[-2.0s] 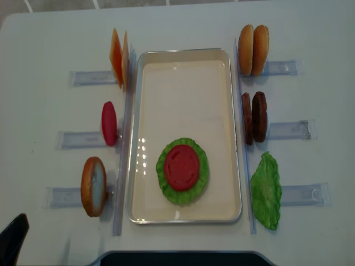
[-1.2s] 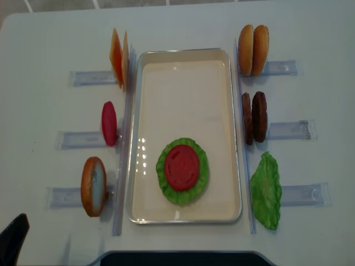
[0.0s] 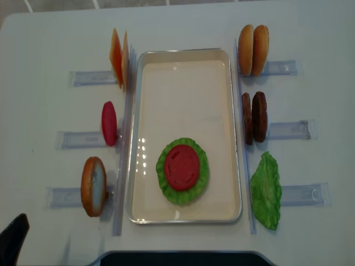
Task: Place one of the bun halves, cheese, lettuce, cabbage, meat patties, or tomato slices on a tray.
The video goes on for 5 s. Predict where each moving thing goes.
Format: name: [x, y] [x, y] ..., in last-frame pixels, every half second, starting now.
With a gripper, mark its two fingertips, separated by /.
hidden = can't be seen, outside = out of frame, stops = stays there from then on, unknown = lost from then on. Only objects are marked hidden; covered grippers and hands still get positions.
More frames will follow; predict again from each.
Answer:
right gripper: outside outside outside [350, 118]/[354, 116] [335, 117]/[354, 115] [305, 116]/[340, 114] [273, 116]/[316, 114] [242, 116]/[291, 114] [230, 120]/[279, 116] [229, 123]/[275, 118] [237, 125]/[260, 122]

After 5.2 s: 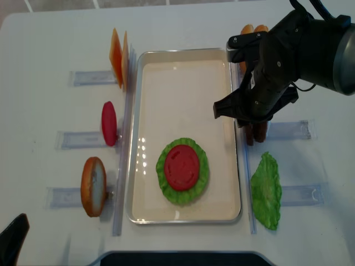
brown meat patty: [248, 119] [244, 109] [215, 115] [176, 138] [169, 155] [175, 163] [177, 163] [179, 165] [182, 167] stops
right gripper: [242, 126]/[252, 125] [240, 112]/[251, 113] [216, 117]/[225, 117] [180, 141]/[188, 141] [174, 157]/[181, 157] [181, 164]/[187, 164] [181, 164]/[188, 164] [182, 166]/[193, 167] [192, 146]/[209, 144] [250, 110]/[267, 108] [316, 96]/[327, 94]

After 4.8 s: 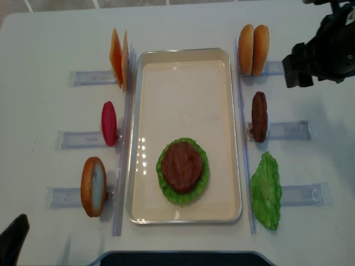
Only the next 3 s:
right gripper: [290, 87]/[306, 86] [353, 109]/[354, 108] [354, 133]/[354, 132] outside outside outside outside

